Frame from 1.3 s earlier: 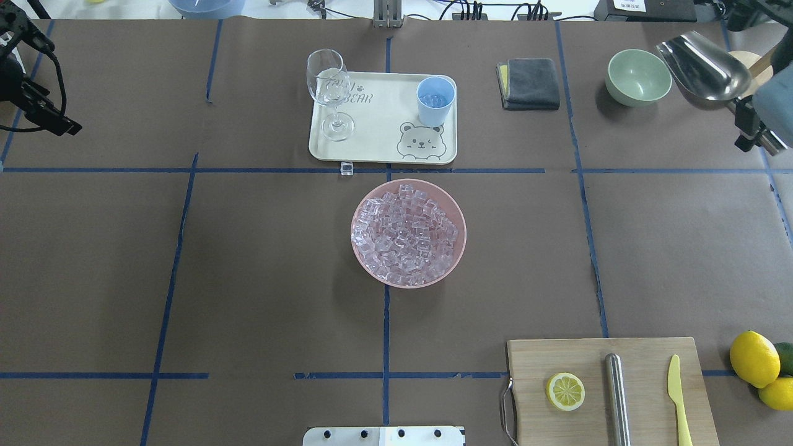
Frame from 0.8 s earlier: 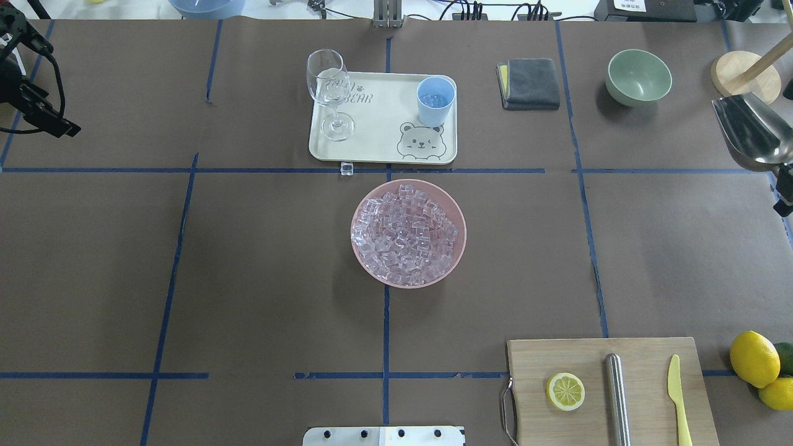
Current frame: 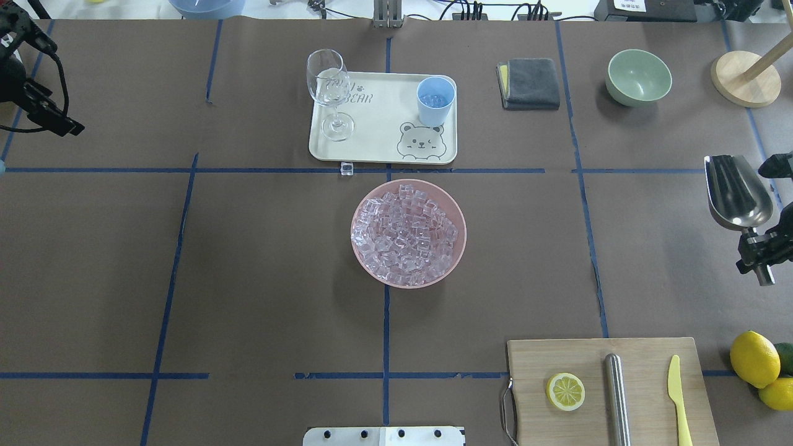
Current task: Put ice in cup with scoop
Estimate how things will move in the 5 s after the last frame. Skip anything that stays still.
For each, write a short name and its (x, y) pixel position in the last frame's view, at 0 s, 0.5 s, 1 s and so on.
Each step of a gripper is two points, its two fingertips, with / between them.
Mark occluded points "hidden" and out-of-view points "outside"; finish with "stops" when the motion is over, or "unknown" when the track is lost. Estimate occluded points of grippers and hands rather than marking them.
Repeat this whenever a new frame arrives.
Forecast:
metal scoop: (739, 204) (705, 228) (696, 235) (694, 237) stops
robot's left gripper: (50, 98)/(79, 131) (53, 95)/(82, 128) (53, 90)/(83, 123) (54, 87)/(84, 120) (55, 86)/(84, 119) (55, 85)/(85, 119) (54, 86)/(84, 119) (36, 75)/(69, 109) outside/(8, 74) outside outside
robot's right gripper: (740, 269)/(751, 268) (708, 290)/(718, 289) (698, 295)/(708, 295) (694, 294)/(704, 293) (694, 296)/(706, 295) (684, 292)/(715, 289) (703, 244)/(749, 243) (712, 181)/(761, 179) (726, 171)/(775, 170) (756, 165)/outside outside

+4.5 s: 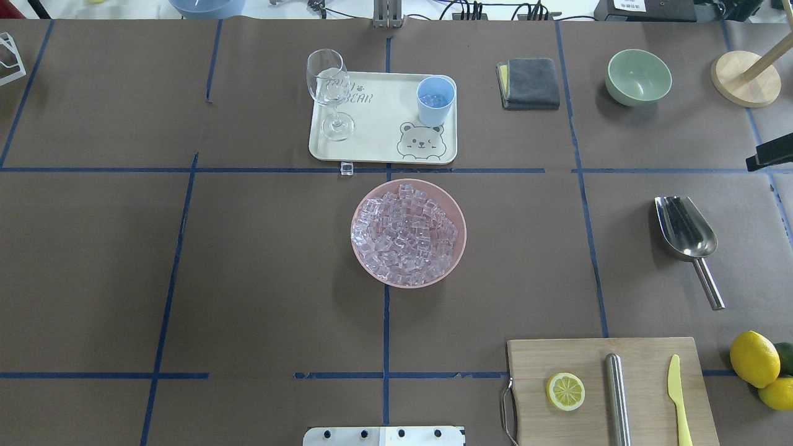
robot's right gripper: (752, 166)/outside outside outside outside outside outside outside outside stops

